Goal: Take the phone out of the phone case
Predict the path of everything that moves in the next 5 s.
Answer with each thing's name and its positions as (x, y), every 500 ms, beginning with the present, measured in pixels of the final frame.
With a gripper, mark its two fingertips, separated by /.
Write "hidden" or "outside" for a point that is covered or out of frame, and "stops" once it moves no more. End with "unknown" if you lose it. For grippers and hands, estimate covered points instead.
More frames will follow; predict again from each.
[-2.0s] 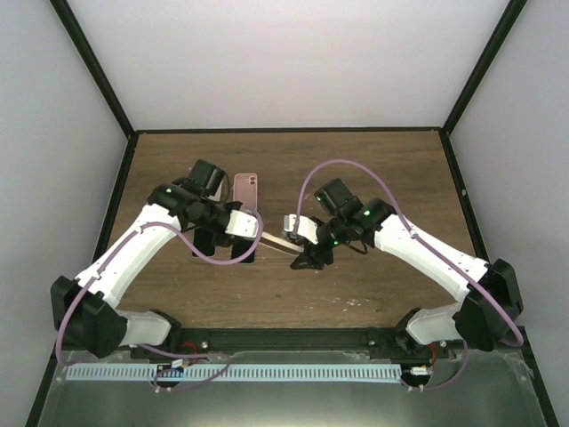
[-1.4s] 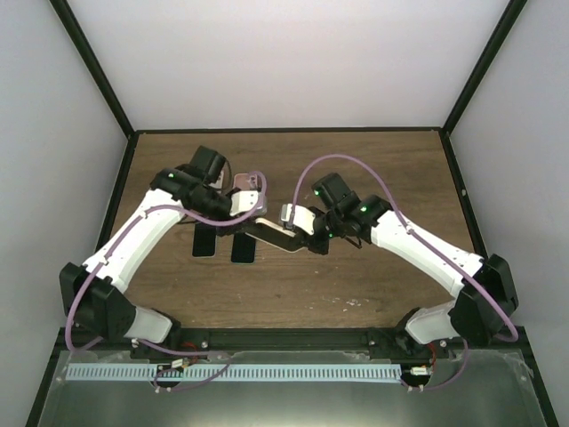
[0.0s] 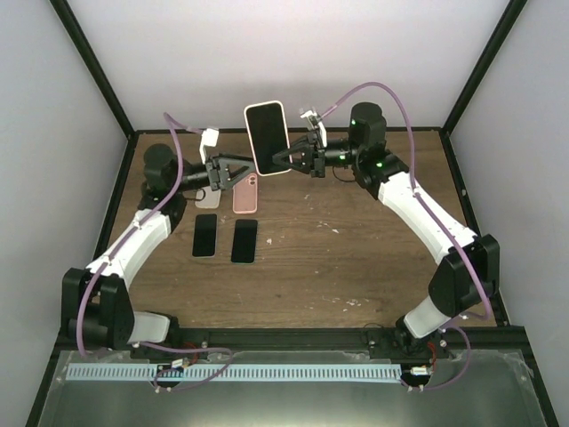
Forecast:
black smartphone: (268, 138) (270, 143) (272, 149) (274, 155) (275, 192) (277, 206) (279, 207) (282, 202) (284, 197) stops
cream phone case: (268, 138) (270, 143) (272, 149) (274, 155) (275, 192) (277, 206) (279, 207) (282, 202) (284, 197) stops
robot's left gripper: (255, 162)/(256, 167) (254, 157)/(253, 163) (266, 164)/(266, 167) (268, 177)/(268, 178) (264, 214)/(264, 215) (264, 226)/(264, 228) (266, 225)/(266, 226) (257, 213)/(258, 221) (258, 214)/(259, 222) (259, 210)/(260, 216) (255, 207)/(256, 212)
robot's right gripper: (274, 159)/(273, 158) (275, 158)/(275, 156) (275, 161)/(275, 160) (276, 164)/(277, 160) (281, 181)/(281, 175) (283, 195)/(282, 191) (280, 198)/(279, 196) (285, 188)/(285, 187) (287, 183)/(287, 182) stops

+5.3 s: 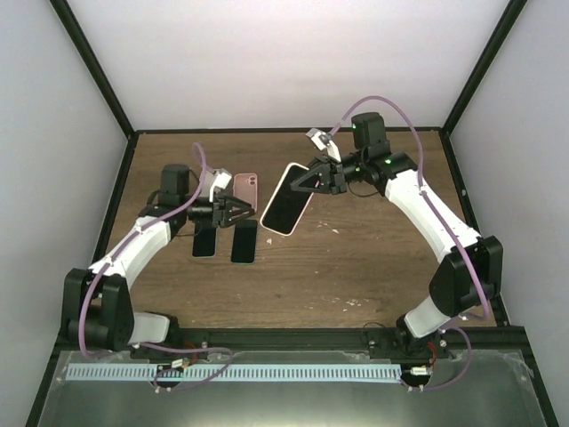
black smartphone: (289, 198) (290, 197) (290, 197) (290, 198) (289, 199) (289, 199) (290, 199) (288, 199) (286, 206) (285, 210) (275, 197)
cream phone case: (289, 198) (290, 197) (290, 197) (290, 198) (289, 199) (289, 199) (290, 199) (288, 199) (286, 206) (285, 210) (275, 197)
robot's left gripper: (252, 207)/(254, 212) (260, 215)/(258, 223) (264, 215)/(261, 222) (264, 212)/(263, 217) (265, 212)/(264, 217) (263, 215)/(261, 220) (265, 216)/(265, 221) (266, 212)/(267, 215) (272, 214)/(272, 216) (275, 219)/(275, 219) (271, 212)/(271, 212)
robot's right gripper: (293, 186)/(292, 185) (293, 183)/(292, 182) (293, 184)/(292, 183) (292, 184)/(292, 183) (292, 185)/(292, 184) (291, 188)/(290, 186) (291, 188)/(291, 187) (289, 187)/(288, 186) (286, 195)/(285, 193) (284, 197)/(283, 197) (279, 184)/(276, 181)

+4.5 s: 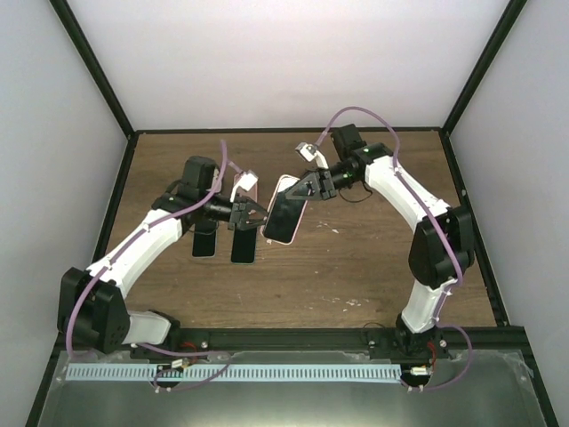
black smartphone: (285, 210) (275, 198) (264, 185) (255, 183) (252, 186) (250, 189) (249, 190) (250, 190) (250, 190) (254, 187) (256, 186)
cream phone case: (285, 210) (275, 198) (264, 185) (255, 183) (252, 186) (250, 189) (249, 190) (250, 190) stops
robot's left gripper: (275, 219)/(275, 219) (272, 212)/(272, 213) (255, 196)/(255, 195) (250, 191)/(250, 189) (248, 193)/(249, 192) (248, 195)/(249, 193) (248, 196)/(248, 194) (248, 196)/(248, 195) (249, 196)/(250, 195) (251, 192)/(251, 191) (252, 192)/(253, 191)
robot's right gripper: (284, 197)/(283, 197) (279, 184)/(276, 181) (287, 148)/(295, 134) (252, 196)/(261, 177) (249, 195)/(257, 177) (246, 196)/(253, 179) (247, 198)/(254, 181) (248, 199)/(255, 181) (250, 201)/(258, 182) (254, 193)/(259, 179) (258, 187)/(258, 184)

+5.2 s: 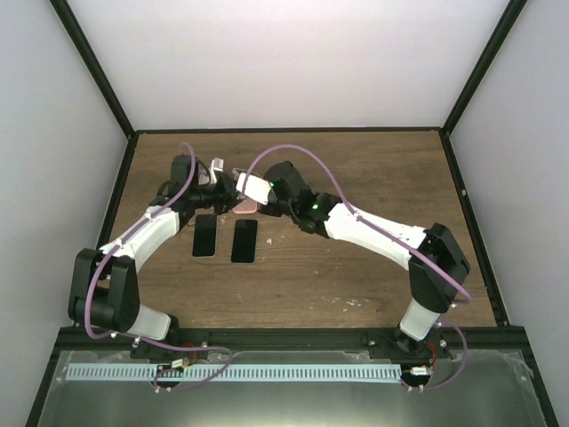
black smartphone: (255, 187) (258, 184) hidden (312, 157) (315, 158) (314, 157) (302, 161) (288, 166) (280, 169) (272, 173) (269, 191)
cream phone case: (251, 188) (251, 186) (257, 192) (286, 190) (292, 191) stops
robot's left gripper: (252, 191)/(252, 190) (251, 192)/(252, 191) (247, 205)/(247, 204) (278, 198)/(280, 197) (282, 198)/(286, 196) (271, 193)/(292, 181) (251, 162)/(263, 146) (261, 165)/(268, 148) (269, 164)/(272, 156) (268, 163)/(268, 162) (264, 183)/(264, 183)
robot's right gripper: (258, 184)/(259, 182) (264, 175)/(265, 173) (293, 144)/(295, 142) (318, 156)/(320, 154) (319, 157)/(321, 155) (317, 155)/(319, 153) (302, 167)/(304, 165) (283, 168)/(284, 166) (274, 180)/(274, 178) (271, 189)/(273, 175) (289, 225)/(296, 190)

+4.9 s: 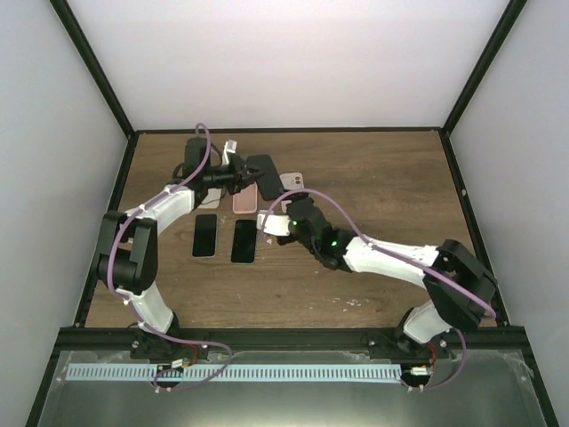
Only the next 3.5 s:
black smartphone: (266, 177) (279, 228) (292, 243) stops
robot's left gripper: (264, 171)/(264, 171) (278, 221)/(279, 220) (293, 241)/(293, 240) (290, 238)/(302, 231) (265, 226)/(288, 219) (166, 183)/(191, 174) (162, 208)/(189, 204) (167, 197)/(197, 197)
robot's right gripper: (278, 220)/(282, 188) (311, 221)/(325, 189) (311, 222)/(328, 192) (311, 222)/(328, 192) (328, 192)/(354, 172) (362, 180)/(392, 175) (369, 193)/(400, 189) (368, 202)/(399, 196)

